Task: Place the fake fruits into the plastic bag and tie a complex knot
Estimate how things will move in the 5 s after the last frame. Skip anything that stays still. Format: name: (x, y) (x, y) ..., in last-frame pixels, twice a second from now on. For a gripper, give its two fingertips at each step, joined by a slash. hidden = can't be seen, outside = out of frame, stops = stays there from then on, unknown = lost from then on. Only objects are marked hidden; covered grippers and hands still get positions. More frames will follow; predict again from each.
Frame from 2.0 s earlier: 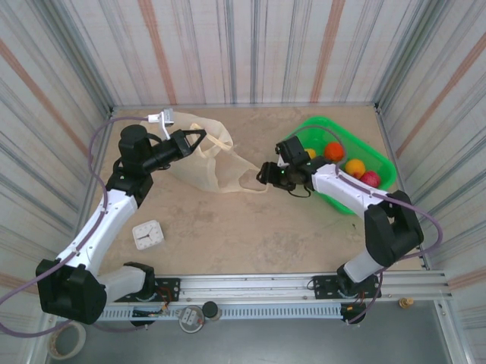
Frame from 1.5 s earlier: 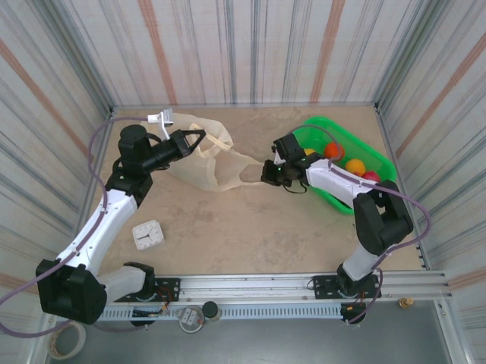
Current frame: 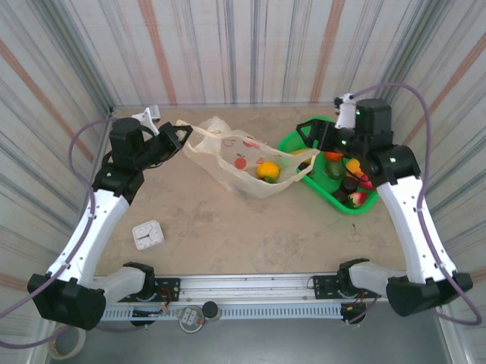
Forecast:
cream plastic bag: (243, 160) (243, 161) (243, 161) (243, 161) (243, 161) (243, 161) (242, 162) (242, 161) (241, 161) (236, 161) (228, 162)
dark mangosteen with green stem: (305, 168) (305, 168) (306, 169) (307, 170) (307, 170) (308, 171) (311, 163) (291, 148) (257, 148) (234, 157) hidden
yellow-orange lemon: (267, 171) (267, 171) (267, 171) (267, 171) (267, 171) (267, 171) (267, 171) (267, 172) (267, 172) (263, 171) (254, 168)
robot's right gripper: (297, 129)/(320, 133) (316, 152)/(329, 161) (295, 160)/(314, 168) (300, 167)/(318, 173) (304, 163)/(320, 168) (302, 166)/(321, 170) (304, 167)/(317, 170) (302, 118)/(317, 121) (254, 163)/(267, 157) (226, 151)/(239, 145) (220, 149)/(235, 143)

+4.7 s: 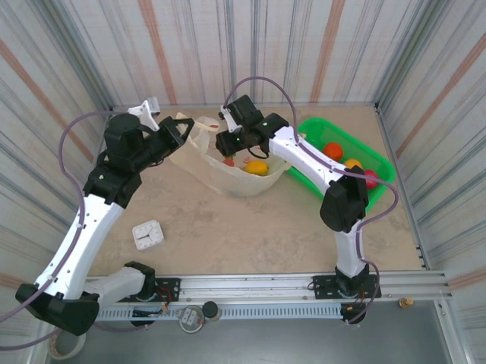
green avocado: hidden (333, 171) (333, 171) (333, 171) (333, 171) (332, 170) (328, 168) hidden (244, 117) (234, 158) (232, 164)
robot's left gripper: (192, 122)/(192, 122) (198, 124)/(198, 124) (199, 128)/(199, 128) (202, 129)/(202, 129) (204, 134)/(204, 134) (204, 133)/(204, 133) (203, 131)/(203, 131) stops
robot's right gripper: (217, 147)/(233, 141) (231, 144)/(244, 139) (295, 123)/(307, 124) (333, 161)/(347, 165) (322, 172)/(343, 174) (319, 172)/(339, 173) (317, 168)/(332, 169) (307, 109)/(324, 110) (232, 129)/(247, 123) (223, 159)/(238, 153) (228, 158)/(237, 154)

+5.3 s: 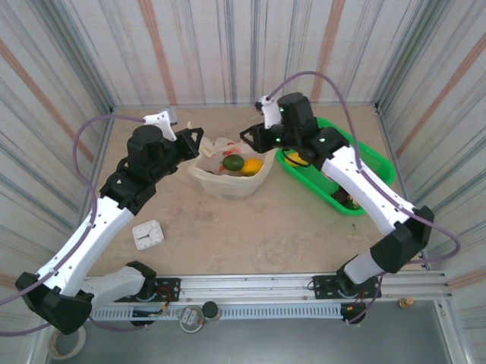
red-orange round fruit: hidden hidden (333, 152) (332, 153) (331, 153) (319, 123) (290, 116) (255, 138) (220, 161) (217, 172) (219, 176)
robot's right gripper: (242, 136)/(250, 133) (323, 128)/(332, 132) (331, 156)/(348, 163) (322, 153)/(346, 161) (323, 150)/(338, 155) (317, 127)/(333, 131) (248, 125)/(265, 119) (231, 172)/(245, 166) (210, 169)/(224, 165) (207, 165)/(221, 162) (236, 138)/(245, 135)

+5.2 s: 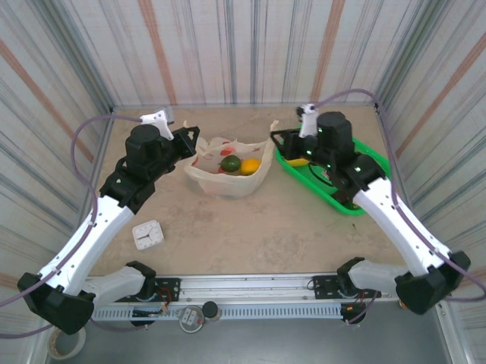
red and yellow peach: (356, 199) hidden hidden hidden hidden (326, 138) (275, 119) (243, 148) (228, 173) stops
dark purple fruit: (339, 197) (339, 197) (339, 197) (328, 188) (325, 186) (325, 186) (325, 186) hidden hidden (325, 186) (325, 185)
robot's right gripper: (271, 135)/(280, 134) (336, 180)/(351, 188) (347, 194)/(359, 202) (345, 195)/(355, 203) (354, 180)/(361, 186) (330, 157)/(339, 161) (279, 132)/(290, 129) (231, 162)/(240, 158) (235, 155)/(245, 151) (315, 153)/(323, 157) (347, 216)/(347, 216)

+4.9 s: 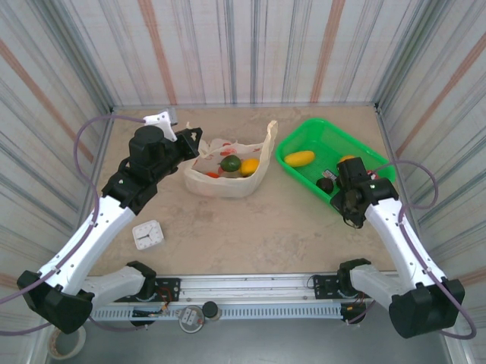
cream plastic bag: (228, 167) (228, 167) (228, 167) (228, 167) (226, 160) (227, 157) (243, 167) (251, 173) (257, 180) (261, 176) (263, 175)
green plastic basket: (336, 166) (335, 161) (335, 142) (335, 123) stops
dark mangosteen with green stem: hidden hidden hidden hidden hidden hidden hidden (234, 182) hidden hidden (238, 195)
green avocado: (230, 163) (230, 163) (230, 163) (230, 163) (228, 162) (231, 163) (249, 172) (257, 177) (260, 185) (259, 179) (259, 180)
red-orange round fruit: (212, 179) (212, 179) (212, 179) (212, 179) hidden hidden hidden (244, 186) hidden hidden hidden
red and yellow peach: (228, 174) (228, 174) (228, 174) (228, 174) hidden hidden hidden hidden (236, 217) stops
yellow mango: (299, 158) (299, 156) (300, 147) (301, 137) (301, 137) (301, 137) hidden hidden (301, 137) hidden (301, 137)
round orange: (349, 165) (348, 162) (341, 139) (335, 116) hidden hidden hidden (335, 116) stops
red apple: (369, 179) (368, 174) (360, 144) (353, 115) (353, 115) (353, 115) hidden hidden (353, 115) (353, 115) hidden
yellow-orange lemon: (250, 167) (250, 167) (250, 167) (250, 167) (248, 159) (247, 153) hidden (276, 169) (279, 173) (276, 167) (276, 167)
robot's left gripper: (200, 131)/(200, 131) (200, 131)/(200, 131) (200, 131)/(200, 131) (200, 131)/(200, 131) (199, 132)/(199, 132) (194, 122)/(194, 122) (204, 131)/(204, 131) (215, 127)/(215, 127) (212, 134)/(225, 137) (235, 139)/(249, 157) (215, 134)/(238, 157)
robot's right gripper: (345, 210)/(345, 210) (353, 214)/(357, 218) (338, 152)/(344, 157) (294, 139)/(309, 140) (255, 130)/(263, 129) (273, 94)/(273, 94) (285, 120)/(286, 120) (284, 103)/(284, 103) (290, 103)/(290, 103) (291, 101)/(291, 101) (293, 99)/(293, 99)

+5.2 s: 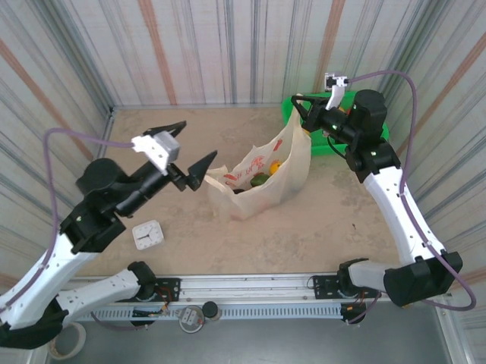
cream plastic bag: (264, 174) (264, 174) (264, 174) (262, 177) (252, 187) (249, 191) (248, 192) (251, 188) stops
green avocado: (260, 180) (259, 180) (259, 180) (258, 182) (255, 190) (254, 193) (254, 193) (256, 192) (257, 190) stops
yellow-orange lemon: (276, 168) (276, 168) (275, 168) (274, 170) (268, 179) (265, 184) (265, 184) (268, 181) stops
robot's left gripper: (186, 125)/(215, 152) (209, 165)/(228, 191) (224, 158)/(240, 185) (234, 164)/(238, 169) (244, 161)/(244, 161) (250, 173)/(250, 173) (251, 173)/(251, 173) (247, 165)/(250, 173) (241, 153)/(251, 165) (242, 150)/(253, 160) (244, 152)/(252, 159)
robot's right gripper: (293, 99)/(293, 99) (296, 96)/(296, 96) (295, 97)/(295, 97) (294, 97)/(294, 97) (261, 129)/(261, 128) (235, 157)/(236, 151) (231, 155)/(231, 155) (252, 137)/(252, 137) stops

